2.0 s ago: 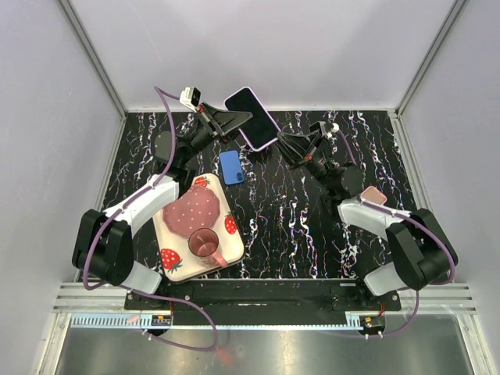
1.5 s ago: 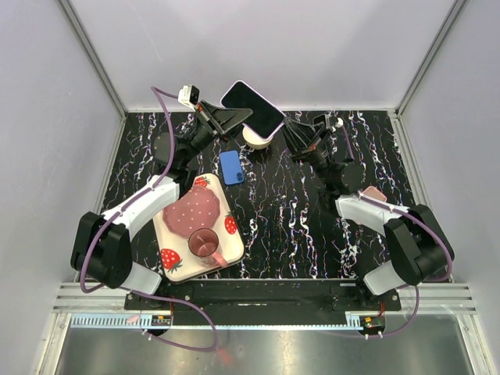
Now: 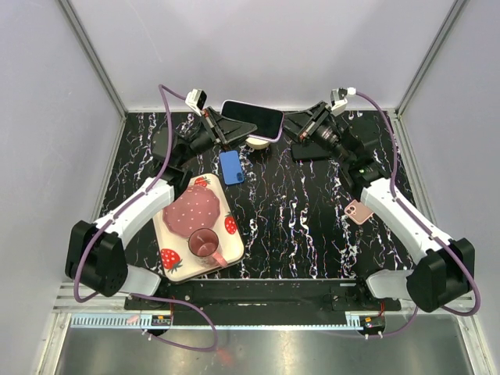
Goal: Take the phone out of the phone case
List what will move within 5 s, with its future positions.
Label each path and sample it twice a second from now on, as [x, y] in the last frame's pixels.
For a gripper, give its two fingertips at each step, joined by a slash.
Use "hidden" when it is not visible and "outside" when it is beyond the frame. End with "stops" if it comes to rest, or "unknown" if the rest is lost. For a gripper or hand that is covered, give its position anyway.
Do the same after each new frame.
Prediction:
purple phone: [252, 120] [256, 133] [270, 153] [284, 162] [296, 162] [298, 180] [302, 183] [300, 194] [301, 198] stops
lavender phone case: [252, 120] [256, 133] [270, 154] [284, 162] [296, 162] [298, 180] [303, 183] [302, 195] [303, 199] stops
left gripper: [257, 127]/[252, 131] [259, 140]/[255, 144] [270, 153]/[265, 157] [279, 156]/[274, 160] [280, 159]/[276, 164] [290, 171]/[284, 173] [291, 182]/[286, 185] [299, 198]/[291, 200] [302, 200]/[294, 202] [305, 200]/[297, 203] [307, 199]/[300, 203]
right gripper: [284, 116]/[283, 125] [288, 136]/[285, 145] [297, 159]/[293, 167] [309, 165]/[304, 173] [316, 164]/[312, 171] [317, 178]/[313, 185] [319, 177]/[314, 183] [315, 188]/[311, 192] stops

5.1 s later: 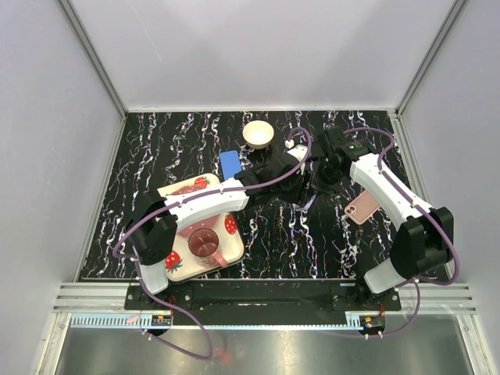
purple phone: [304, 197] [304, 196] [303, 195] [297, 191] [273, 177] [278, 203] [277, 227] [277, 229] [276, 233] stops
lavender phone case: [305, 198] [305, 198] [305, 197] [306, 198] [309, 201] [353, 159] [369, 141] [365, 149] [364, 152] [364, 152] hidden
left gripper: [308, 199]/[301, 203] [309, 198]/[302, 202] [308, 196]/[302, 201] [301, 191]/[295, 196] [272, 174]/[267, 178] [277, 197]/[271, 197] [275, 220]/[269, 218] [276, 221]/[269, 219] [273, 213]/[256, 220] [265, 205]/[255, 206] [269, 196]/[256, 198]
right gripper: [317, 191]/[312, 195] [317, 191]/[312, 195] [317, 192]/[312, 195] [318, 193]/[314, 196] [324, 195]/[319, 197] [368, 158]/[365, 162] [382, 141]/[378, 145] [379, 150]/[376, 155] [369, 148]/[381, 165] [325, 116]/[338, 131] [304, 120]/[317, 137]

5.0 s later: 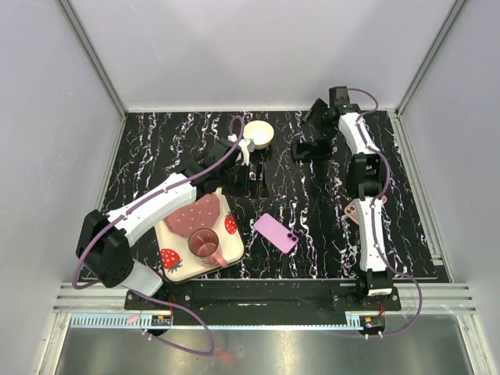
black phone: [311, 150] [296, 162] [295, 164] [295, 165] [292, 172] [290, 180] [288, 188] [286, 184] [285, 170] [284, 157] [280, 150]
black phone case: [311, 150] [296, 162] [295, 164] [295, 165] [292, 172] [290, 180] [288, 188] [286, 184] [285, 170] [284, 157] [280, 150]
left gripper: [269, 195]/[256, 198] [269, 196]/[256, 198] [265, 196]/[252, 197] [262, 195]/[248, 197] [265, 195]/[252, 197] [273, 192]/[262, 196] [281, 189]/[273, 194] [286, 180]/[279, 186] [287, 165]/[281, 171] [288, 151]/[283, 156] [284, 144]/[279, 149]
right gripper: [304, 120]/[316, 138] [302, 155]/[311, 175] [297, 159]/[305, 177] [293, 164]/[298, 179] [289, 171]/[294, 185] [290, 178]/[293, 192] [291, 184]/[292, 200] [292, 184]/[293, 197] [292, 176]/[294, 186] [293, 169]/[296, 174] [292, 162]/[294, 168]

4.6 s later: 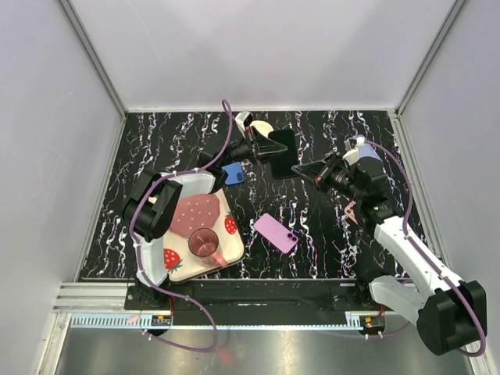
black phone: [284, 154] [278, 149] [272, 134] [265, 106] [260, 93] [260, 87] [260, 88] [258, 88] [258, 93] [262, 111] [275, 140]
black phone case: [284, 154] [278, 149] [272, 134] [265, 106] [260, 93] [260, 87] [260, 88] [258, 88] [258, 93] [262, 111] [275, 140]
left gripper: [287, 148]/[282, 153] [282, 143]/[277, 148] [276, 128]/[271, 133] [267, 100]/[263, 106] [262, 87]/[257, 93] [262, 81]/[257, 88] [262, 81]/[257, 88] [260, 80]/[255, 87] [260, 85]/[256, 92] [264, 103]/[260, 110] [273, 131]/[268, 140]
right gripper: [292, 167]/[295, 172] [291, 160]/[293, 166] [290, 143]/[290, 151] [286, 115]/[285, 123] [284, 101]/[283, 110] [284, 96]/[283, 106] [283, 97]/[282, 104] [282, 97]/[281, 103] [281, 102]/[280, 110] [283, 120]/[280, 132] [293, 149]/[290, 159]

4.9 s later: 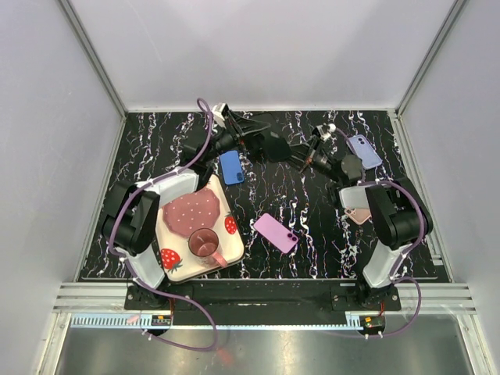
black phone: [271, 138] [288, 147] [300, 163] [305, 191] [299, 195] [290, 192] [289, 192] [291, 195] [290, 195] [285, 195] [283, 198]
black phone case: [271, 138] [288, 147] [300, 163] [305, 191] [299, 195] [290, 192] [289, 192] [291, 195] [290, 195] [286, 195] [285, 198]
left gripper: [270, 127]/[266, 136] [280, 146]/[276, 152] [283, 165]/[281, 170] [284, 184]/[270, 187] [287, 196]/[271, 195] [292, 213]/[278, 209] [289, 209]/[279, 208] [285, 201]/[282, 207] [284, 201]/[282, 206] [284, 197]/[278, 205] [282, 202]/[276, 210]
right gripper: [290, 147]/[287, 158] [303, 154]/[302, 163] [313, 167]/[311, 174] [311, 192]/[308, 199] [301, 195]/[300, 204] [295, 194]/[295, 202] [293, 193]/[294, 201] [292, 193]/[295, 200] [291, 193]/[294, 200] [289, 194]/[292, 201] [287, 195]/[289, 202]

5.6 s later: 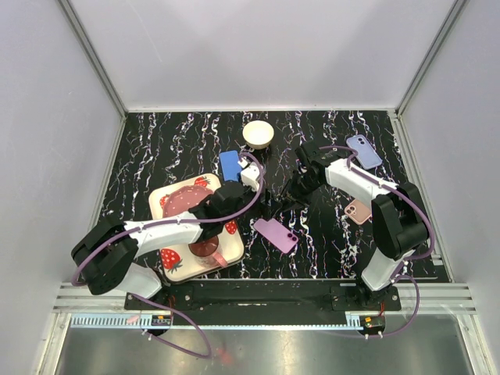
black phone: [282, 202] [283, 199] [288, 197] [297, 194] [301, 193] [285, 186] [273, 182] [264, 181] [264, 179] [269, 179] [273, 180]
black phone case: [284, 202] [285, 199] [290, 197] [300, 193] [310, 197] [314, 190] [312, 176] [308, 161] [308, 155] stops
left gripper: [279, 207]/[272, 216] [281, 204]/[275, 212] [287, 200]/[282, 207] [297, 195]/[292, 201] [301, 192]/[297, 198] [284, 184]/[280, 190] [271, 181]/[267, 186] [262, 179]/[258, 185] [256, 177]/[252, 183] [251, 177]/[244, 183] [246, 177]/[237, 183]
right gripper: [284, 195]/[287, 202] [286, 193]/[289, 200] [292, 190]/[295, 197] [304, 187]/[307, 193] [311, 194]/[315, 201] [314, 190]/[318, 197] [313, 174]/[317, 183] [312, 155]/[316, 167] [319, 155]/[329, 168] [328, 167]/[340, 179] [338, 179]/[351, 190]

